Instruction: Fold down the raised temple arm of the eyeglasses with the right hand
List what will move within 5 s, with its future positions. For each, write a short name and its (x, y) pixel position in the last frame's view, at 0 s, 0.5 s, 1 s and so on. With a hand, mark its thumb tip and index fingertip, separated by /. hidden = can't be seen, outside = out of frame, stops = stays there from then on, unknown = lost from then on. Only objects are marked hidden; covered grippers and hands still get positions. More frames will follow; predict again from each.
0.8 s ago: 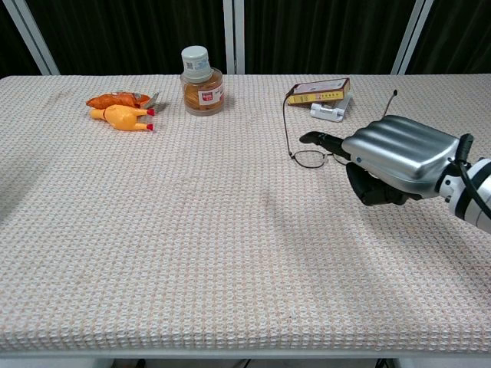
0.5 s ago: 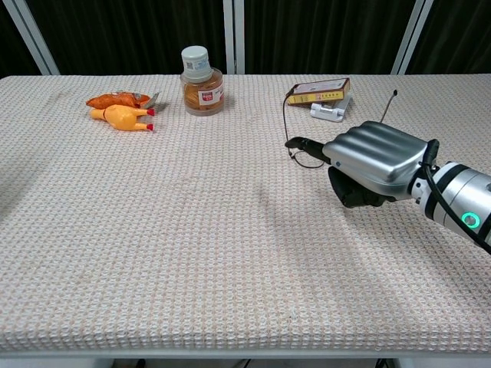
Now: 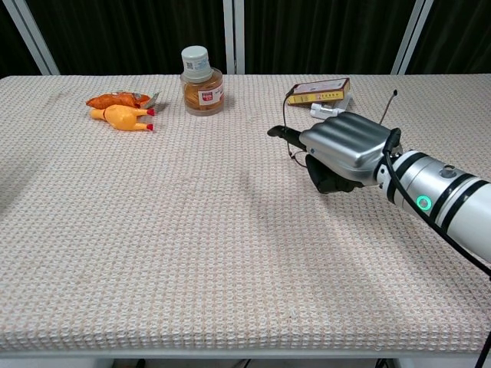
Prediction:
thin dark-framed eyeglasses: (334, 141) (336, 142) (338, 146) (339, 148) (339, 148) (339, 148) (339, 148) (334, 150) (327, 154) stops
silver and black robot hand: (349, 188)/(268, 133) (360, 174)/(289, 121) (382, 176)/(318, 127) (392, 191)/(319, 138) (406, 160)/(311, 82) (474, 117)/(419, 39) (460, 141)/(407, 77) (421, 174)/(362, 119) (391, 190)/(334, 136) (384, 190)/(328, 136) (379, 192)/(318, 137)

